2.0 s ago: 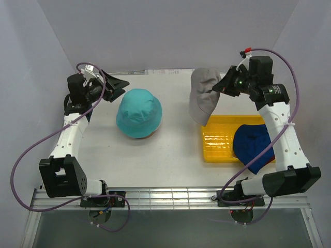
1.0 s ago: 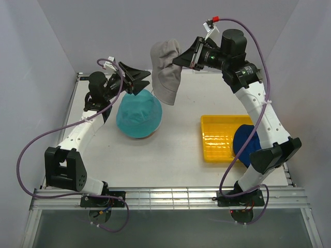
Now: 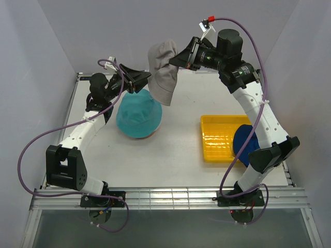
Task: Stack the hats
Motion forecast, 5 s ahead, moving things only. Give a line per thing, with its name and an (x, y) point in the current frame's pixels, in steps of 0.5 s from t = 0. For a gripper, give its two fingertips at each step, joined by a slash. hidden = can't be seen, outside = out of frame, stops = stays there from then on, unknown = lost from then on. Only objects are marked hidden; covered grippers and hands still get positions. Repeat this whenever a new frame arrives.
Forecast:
gray bucket hat: (163, 72) (161, 78) (157, 83) (147, 89) (147, 89) (154, 88) (155, 87) (157, 86) (148, 91) (141, 95) (136, 99)
robot's left gripper: (151, 79)/(151, 73) (151, 79)/(151, 78) (140, 83)/(140, 83) (133, 90)/(133, 90) (130, 91)/(130, 91) (139, 93)/(139, 93) (139, 91)/(139, 91) (143, 91)/(143, 91) (132, 90)/(132, 90) (124, 99)/(124, 99) (118, 102)/(118, 102)
robot's right gripper: (169, 61)/(169, 61) (170, 65)/(170, 65) (163, 75)/(163, 75) (156, 80)/(156, 80) (158, 78)/(158, 78) (163, 78)/(163, 78) (166, 77)/(166, 77) (169, 75)/(169, 75) (161, 82)/(161, 82) (153, 85)/(153, 85) (146, 87)/(147, 87)

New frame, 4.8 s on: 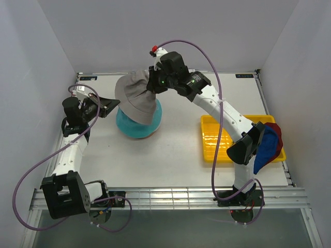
gray bucket hat: (136, 97) (136, 101) (137, 104) (137, 105) (138, 106) (138, 107) (138, 107) (138, 108) (138, 108) (138, 109) (139, 112)
robot's left gripper: (119, 100)/(119, 100) (117, 108)/(117, 108) (116, 111)/(116, 111) (116, 114)/(116, 114) (116, 115)/(116, 115) (116, 116)/(116, 116) (116, 117)/(116, 117) (116, 117)/(116, 117) (116, 117)/(116, 117) (116, 118)/(116, 118) (116, 122)/(116, 122)
robot's right gripper: (148, 87)/(148, 87) (143, 86)/(146, 85) (142, 89)/(148, 87) (160, 96)/(167, 97) (161, 97)/(166, 101) (160, 100)/(165, 104) (159, 101)/(163, 106) (159, 101)/(162, 106) (159, 103)/(160, 105) (160, 106)/(160, 106) (162, 110)/(162, 110)

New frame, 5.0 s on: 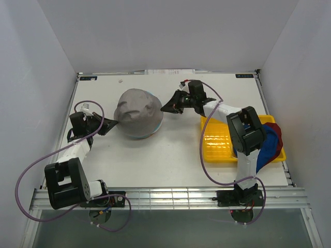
robot's left gripper: (116, 122)/(116, 122) (116, 121)/(116, 121) (117, 122)/(117, 122) (115, 127)/(116, 125) (108, 119)/(112, 113) (111, 109)/(114, 101) (114, 108)/(117, 100) (120, 107)/(120, 106) (121, 112)/(121, 112) (119, 113)/(120, 111) (114, 115)/(118, 108)
robot's right gripper: (162, 110)/(162, 110) (161, 109)/(161, 109) (161, 110)/(161, 110) (160, 105)/(160, 105) (160, 104)/(160, 104) (159, 100)/(159, 100) (158, 97)/(158, 98) (156, 97)/(157, 97) (157, 98)/(157, 98) (159, 98)/(161, 99) (163, 97)/(167, 98)

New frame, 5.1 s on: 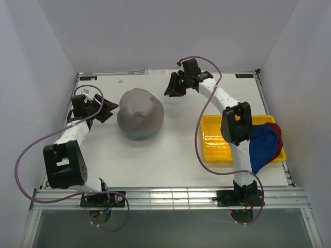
dark blue bucket hat: (255, 147) (255, 147) (255, 147) (255, 147) (254, 145) (248, 138) (232, 117) (194, 75) (175, 70) (159, 71) (150, 75)
robot's left gripper: (112, 113)/(117, 105) (106, 95)/(111, 87) (110, 89)/(115, 82) (112, 90)/(117, 83) (112, 91)/(117, 84) (112, 92)/(118, 85) (115, 91)/(120, 84) (119, 86)/(122, 78) (127, 82)/(128, 73) (136, 80)/(136, 70) (136, 79)/(136, 71)
robot's right gripper: (165, 94)/(169, 96) (200, 95)/(209, 96) (247, 130)/(258, 136) (259, 142)/(268, 148) (259, 144)/(266, 149) (252, 134)/(252, 134) (239, 105)/(239, 105) (203, 64)/(203, 64) (171, 55)/(171, 55) (157, 60)/(157, 60) (153, 61)/(153, 61)

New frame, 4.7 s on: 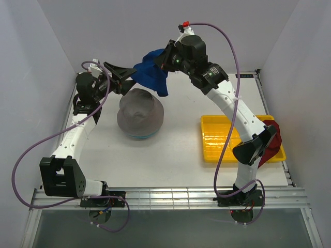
dark blue bucket hat: (152, 72) (148, 77) (142, 86) (137, 93) (135, 97) (135, 101) stops
robot's left gripper: (136, 80)/(136, 70) (136, 80)/(136, 76) (127, 83)/(127, 83) (124, 97)/(124, 97) (121, 105)/(121, 105) (120, 112)/(120, 112) (119, 114)/(119, 114) (117, 117)/(121, 113) (116, 118)/(121, 113) stops
robot's right gripper: (155, 60)/(155, 60) (151, 65)/(151, 65) (142, 77)/(142, 77) (137, 86)/(137, 86) (134, 92)/(134, 92) (132, 96)/(135, 95) (136, 94)/(142, 92) (169, 100)/(175, 102) (163, 104)/(168, 107) (162, 104)/(166, 110) (157, 105)/(161, 111)

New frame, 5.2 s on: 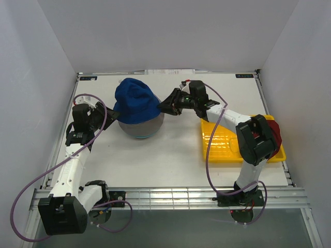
dark blue bucket hat: (137, 102) (137, 102) (137, 103) (138, 104) (139, 108) stops
robot's left gripper: (115, 118)/(120, 113) (115, 117)/(119, 113) (116, 116)/(116, 116) (117, 119)/(117, 119) (117, 122)/(117, 122) (118, 124)/(118, 124) (119, 127)/(119, 127) (120, 128)/(120, 128) (113, 123)/(117, 119) (108, 107)/(113, 101) (112, 102)/(116, 95)
robot's right gripper: (157, 107)/(159, 110) (158, 110)/(158, 110) (160, 112)/(160, 112) (161, 110)/(161, 110) (162, 113)/(162, 113) (163, 113)/(163, 113) (162, 109)/(162, 109) (162, 108)/(162, 108) (162, 106)/(162, 106) (161, 102)/(161, 102) (160, 100)/(160, 100)

